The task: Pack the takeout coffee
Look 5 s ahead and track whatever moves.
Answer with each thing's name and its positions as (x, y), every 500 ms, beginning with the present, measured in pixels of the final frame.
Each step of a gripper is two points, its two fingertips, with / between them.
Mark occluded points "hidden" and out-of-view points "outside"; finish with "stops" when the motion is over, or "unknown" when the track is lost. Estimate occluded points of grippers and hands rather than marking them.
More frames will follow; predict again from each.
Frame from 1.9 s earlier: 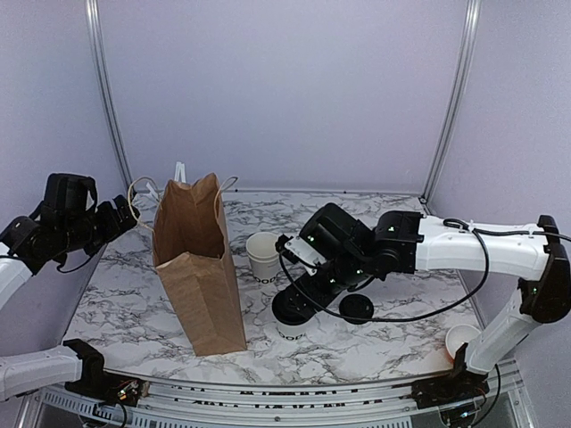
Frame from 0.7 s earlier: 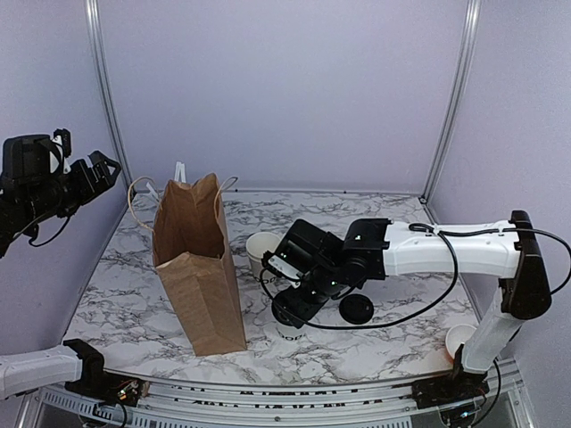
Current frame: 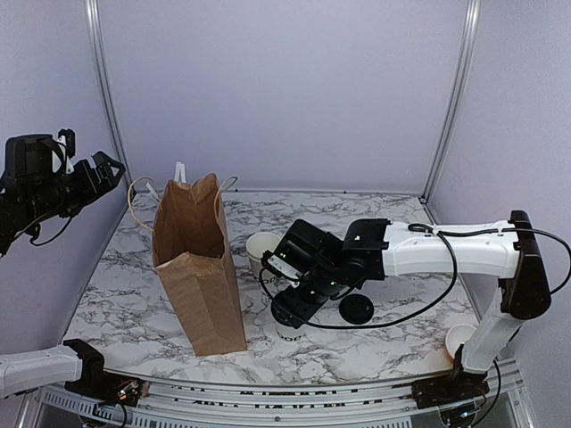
white coffee cup with black lid: (291, 317) (291, 317) (291, 316) (291, 315) (290, 315) (290, 315) (291, 315) (294, 307) (303, 271) (297, 201) (280, 138)
robot's left gripper: (93, 189)/(123, 168) (94, 189)/(124, 167) (94, 189)/(124, 167) (94, 189)/(124, 167) (95, 185)/(123, 163) (95, 184)/(123, 162) (95, 184)/(123, 163) (93, 185)/(122, 163) (85, 203)/(116, 180) (115, 257)/(143, 235) (146, 298)/(173, 279)
robot's right gripper: (279, 317)/(303, 294) (279, 317)/(304, 294) (278, 315)/(304, 292) (279, 314)/(305, 291) (278, 312)/(302, 293) (278, 313)/(305, 291) (280, 313)/(304, 293) (284, 308)/(308, 289) (297, 275)/(323, 259) (299, 196)/(329, 183) (295, 123)/(326, 114)

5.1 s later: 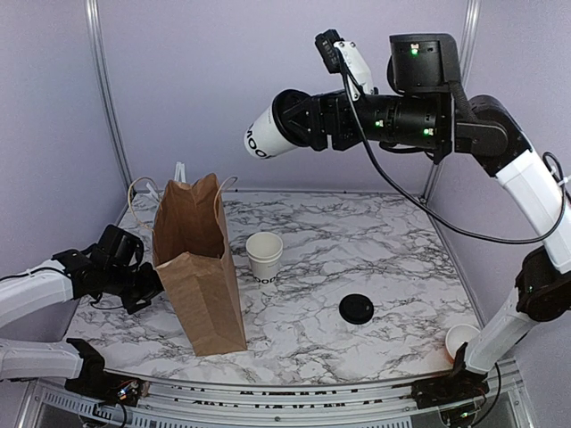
brown paper bag: (199, 267) (212, 267) (234, 271) (236, 271) (237, 271) (242, 270) (261, 277) (261, 277) (261, 275) (264, 275) (268, 275)
white coffee cup with black lid: (277, 125) (212, 133) (202, 179) (217, 212) (219, 242) (227, 264) (260, 278) (261, 281) hidden hidden hidden
robot's left gripper: (151, 301)/(177, 283) (168, 313)/(195, 296) (184, 323)/(212, 308) (183, 318)/(210, 302) (182, 315)/(210, 301) (181, 313)/(209, 299) (182, 309)/(209, 295) (181, 307)/(209, 293) (181, 303)/(210, 290) stops
robot's right gripper: (284, 118)/(315, 109) (219, 127)/(251, 112) (202, 175)/(232, 157) (213, 207)/(241, 188) (209, 238)/(234, 217) (216, 257)/(240, 236) (254, 275)/(275, 253) (259, 273)/(281, 252) (249, 257)/(273, 238) (248, 264)/(271, 248) (264, 286)/(285, 267)

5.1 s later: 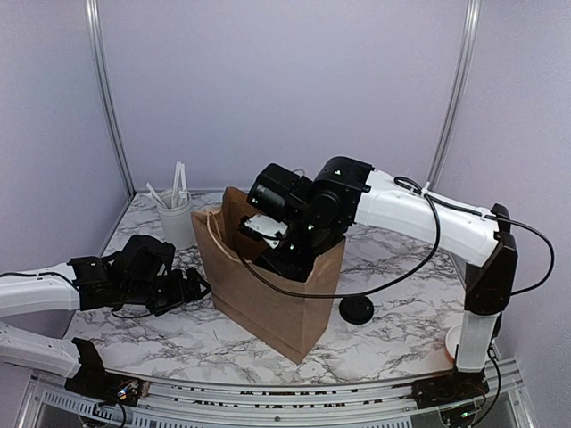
brown paper bag: (269, 275) (270, 276) (275, 276) (282, 276) (282, 276) (284, 275) stops
robot's left gripper: (181, 300)/(210, 288) (179, 299)/(208, 286) (177, 296)/(206, 284) (175, 294)/(204, 282) (174, 291)/(204, 279) (174, 286)/(204, 274) (174, 282)/(203, 269) (175, 276)/(205, 264) (175, 272)/(204, 258) (173, 264)/(203, 250) (167, 252)/(197, 238)
robot's right gripper: (265, 287)/(286, 269) (276, 299)/(296, 279) (286, 312)/(305, 291) (283, 317)/(305, 293) (282, 314)/(307, 286) (280, 303)/(307, 274) (273, 281)/(302, 253) (262, 255)/(294, 229) (246, 228)/(281, 205) (243, 184)/(281, 166) (268, 132)/(310, 121)

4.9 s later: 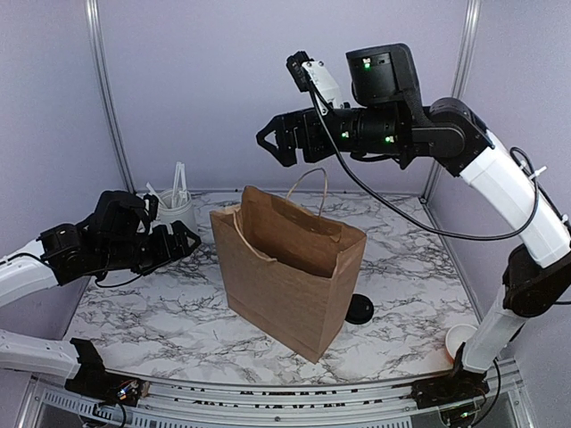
robot's left gripper: (169, 255)/(199, 240) (161, 238)/(191, 223) (134, 200)/(166, 181) (127, 182)/(155, 166) (134, 194)/(152, 184) (144, 196)/(156, 189) (150, 195)/(158, 191) (154, 198)/(156, 197) (153, 193)/(153, 193) (150, 194)/(156, 191) (148, 195)/(154, 191)
robot's right gripper: (260, 138)/(301, 126) (310, 134)/(349, 128) (346, 150)/(383, 149) (364, 150)/(399, 151) (370, 154)/(404, 156) (373, 152)/(406, 156) (373, 152)/(406, 156) (372, 152)/(405, 156) (368, 154)/(401, 158) stops

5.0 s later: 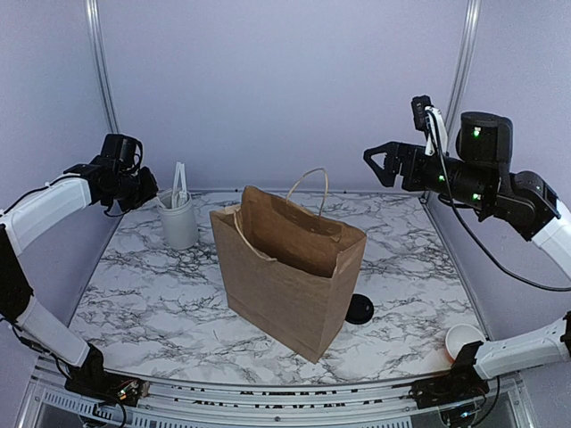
white wrapped straw: (168, 210) (170, 210) (170, 210) (171, 209) (171, 209) (170, 206) (164, 197) (154, 186) (140, 167) (144, 145) (179, 133)
robot's left gripper: (148, 195)/(154, 191) (155, 204)/(161, 200) (157, 203)/(163, 200) (161, 204)/(164, 203) (161, 201)/(162, 201) (159, 196)/(159, 196) (147, 185)/(147, 185) (139, 176)/(139, 176) (125, 164)/(125, 164) (116, 135)/(117, 135) (151, 128)/(151, 128)
robot's right gripper: (366, 153)/(399, 157) (365, 154)/(398, 157) (364, 155)/(398, 158) (364, 155)/(398, 158) (364, 155)/(398, 158) (363, 155)/(397, 158) (359, 157)/(392, 159) (355, 159)/(388, 160) (349, 162)/(384, 162) (348, 158)/(383, 158) (353, 156)/(389, 156)

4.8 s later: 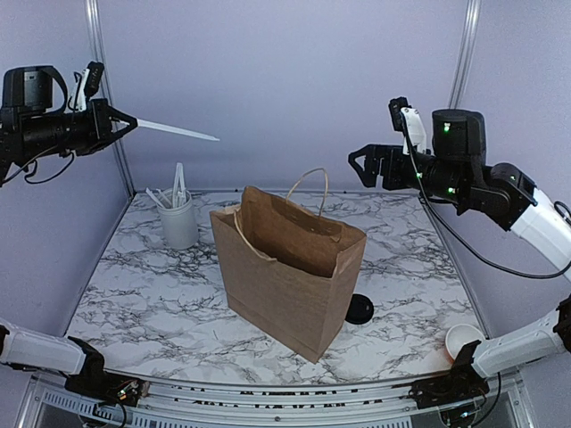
white wrapped straw: (168, 129) (200, 142) (209, 171) (249, 262) (277, 291) stops
robot's left gripper: (136, 123)/(136, 123) (161, 132)/(161, 132) (165, 155)/(165, 155) (190, 182)/(200, 187) (180, 165)/(204, 169) (149, 192)/(182, 187) (124, 238)/(154, 225) (107, 246)/(137, 231) (97, 249)/(128, 234) (93, 247)/(125, 237) (103, 240)/(134, 235)
robot's right gripper: (351, 157)/(387, 157) (357, 154)/(394, 155) (358, 155)/(394, 155) (358, 155)/(394, 155) (359, 156)/(396, 156) (379, 179)/(415, 181) (413, 220)/(444, 227) (427, 247)/(457, 253) (431, 236)/(462, 243) (422, 237)/(453, 240) (421, 237)/(452, 239)

